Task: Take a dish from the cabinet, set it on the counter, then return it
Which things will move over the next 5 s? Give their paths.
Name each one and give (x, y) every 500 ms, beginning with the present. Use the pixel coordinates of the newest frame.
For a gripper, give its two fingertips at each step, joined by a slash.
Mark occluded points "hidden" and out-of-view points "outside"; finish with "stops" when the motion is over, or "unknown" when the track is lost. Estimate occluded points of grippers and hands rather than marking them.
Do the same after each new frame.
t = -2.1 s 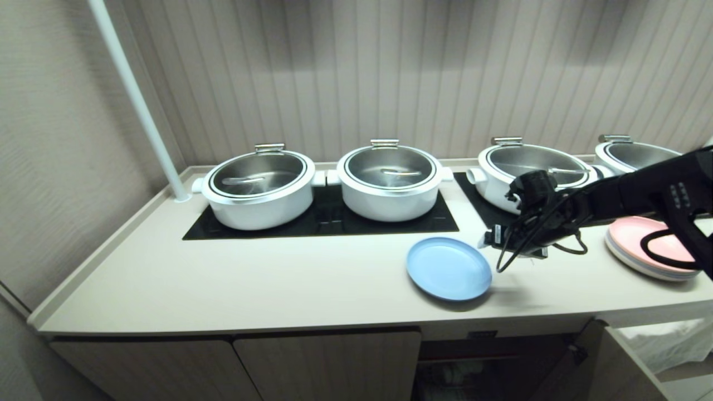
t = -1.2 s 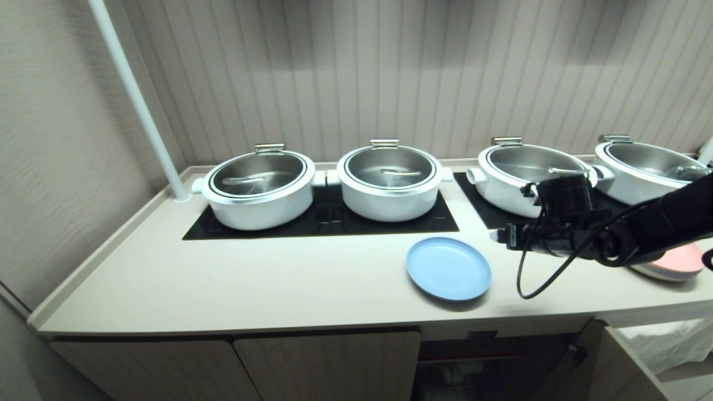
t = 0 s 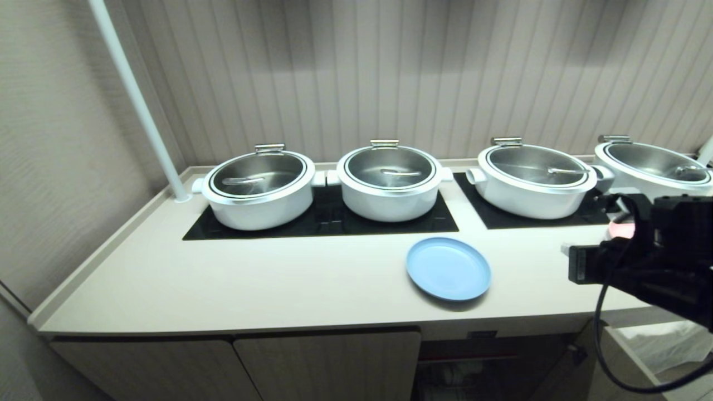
robot's right gripper: (565, 250)/(567, 250) (617, 278)/(619, 277) (700, 347)/(704, 346) outside outside stops

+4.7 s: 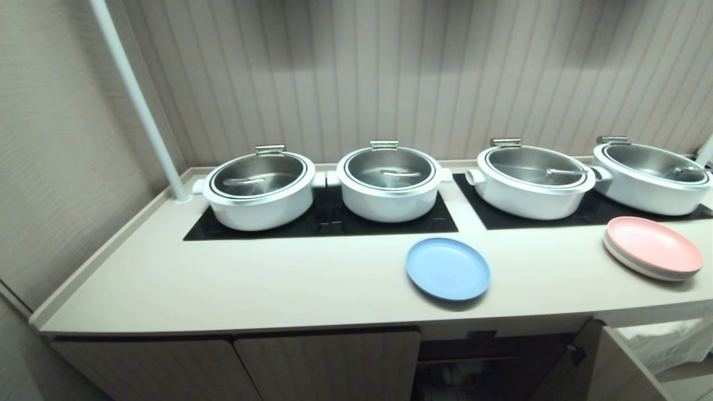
robot's right gripper: outside outside outside outside (650, 252)/(653, 251) (596, 250)/(598, 250) (564, 264)/(566, 264) (535, 260)/(537, 259) (507, 251)/(508, 251) (503, 264)/(504, 264) (499, 266)/(502, 265)

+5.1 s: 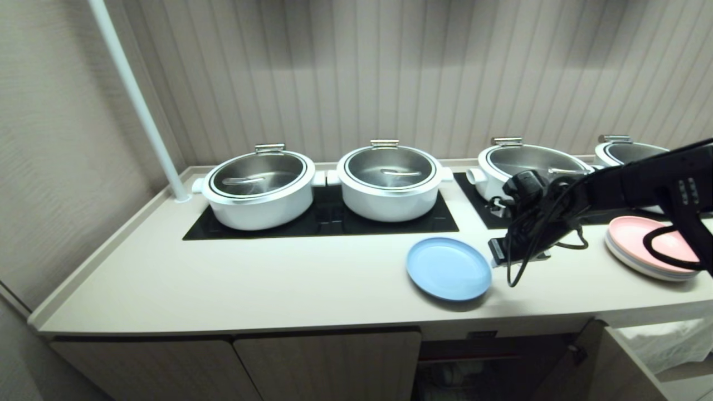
robot's right gripper: (495, 266)/(505, 265) (485, 268)/(515, 264) (480, 269)/(516, 265) (471, 264)/(510, 262) (462, 265)/(500, 262) (456, 264)/(494, 261) (454, 264)/(492, 261) (454, 264)/(491, 261) (454, 264)/(491, 261) (460, 263)/(484, 261) (471, 260)/(474, 260)

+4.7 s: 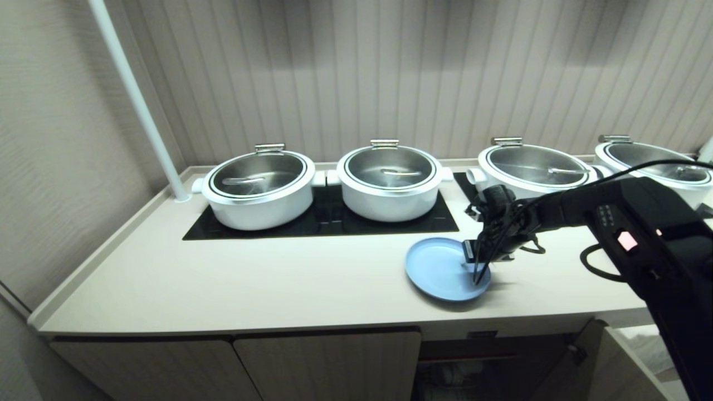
blue plate: (447, 268) (441, 265) (436, 262) (435, 260) (434, 259) (431, 254) (433, 254) (440, 253) (454, 259) (475, 285) (500, 321)
robot's right gripper: (464, 262)/(482, 261) (472, 260)/(474, 260) (472, 259)/(475, 259) (472, 255)/(474, 255) (472, 254)/(474, 254) (470, 251)/(473, 251) (473, 251)/(475, 252) (482, 253)/(485, 254) (498, 256)/(501, 257) (527, 283)/(530, 283) (568, 324)/(571, 325)

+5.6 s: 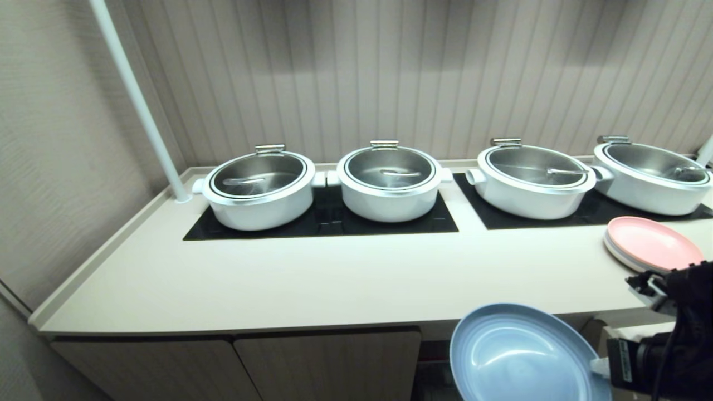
blue plate: (530, 364) (531, 382) (532, 397) (534, 399) (530, 400) stops
robot's right gripper: (595, 368)/(599, 368) outside outside outside outside outside outside outside outside outside outside

